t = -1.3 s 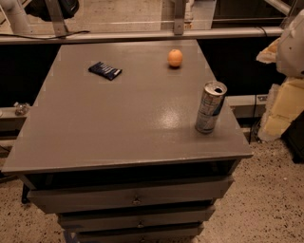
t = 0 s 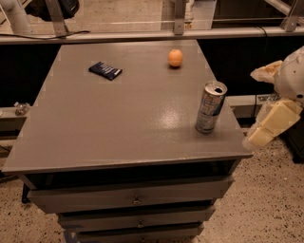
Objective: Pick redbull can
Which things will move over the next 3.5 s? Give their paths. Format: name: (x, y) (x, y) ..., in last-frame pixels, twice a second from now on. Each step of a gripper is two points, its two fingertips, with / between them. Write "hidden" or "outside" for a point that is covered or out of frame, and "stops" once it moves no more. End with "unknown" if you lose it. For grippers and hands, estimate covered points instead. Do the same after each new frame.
silver and blue Red Bull can: (210, 107) (210, 107) (210, 107) (210, 107) (210, 107) (210, 108) (206, 100) (203, 92)
robot gripper: (246, 144)/(252, 75) (233, 138)/(247, 78) (221, 132)/(241, 82) (207, 124)/(229, 79) (194, 118)/(215, 80) (195, 110)/(208, 89) (192, 98)/(203, 83) (190, 89)/(199, 74)

